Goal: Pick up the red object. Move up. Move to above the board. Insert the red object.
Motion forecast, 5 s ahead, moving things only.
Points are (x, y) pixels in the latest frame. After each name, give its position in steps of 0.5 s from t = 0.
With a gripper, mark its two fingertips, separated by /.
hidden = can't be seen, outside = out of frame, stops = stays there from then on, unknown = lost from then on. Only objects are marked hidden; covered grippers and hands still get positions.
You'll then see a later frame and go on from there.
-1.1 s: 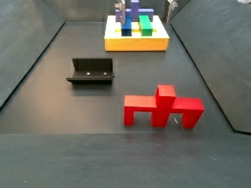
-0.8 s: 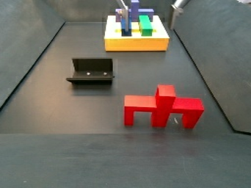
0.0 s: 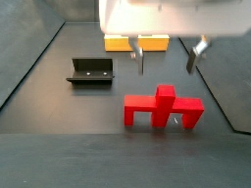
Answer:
red three-legged block: (163, 107) (163, 107) (164, 106) (165, 104) (166, 104) (168, 95) (182, 56) (169, 32) (150, 12) hidden hidden
gripper: (141, 72)/(187, 73) (142, 92)/(184, 93) (155, 96)/(174, 96) (158, 95)/(176, 95) (157, 93)/(175, 93) (158, 90)/(177, 90) (167, 49)/(190, 49) outside outside outside outside

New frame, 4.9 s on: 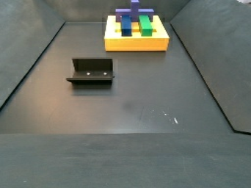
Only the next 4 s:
red three-legged block: hidden hidden hidden (137, 0) (138, 4) (138, 7) (137, 9) (137, 13) (137, 18)
gripper: outside outside outside outside outside outside outside outside (132, 9)/(143, 9)

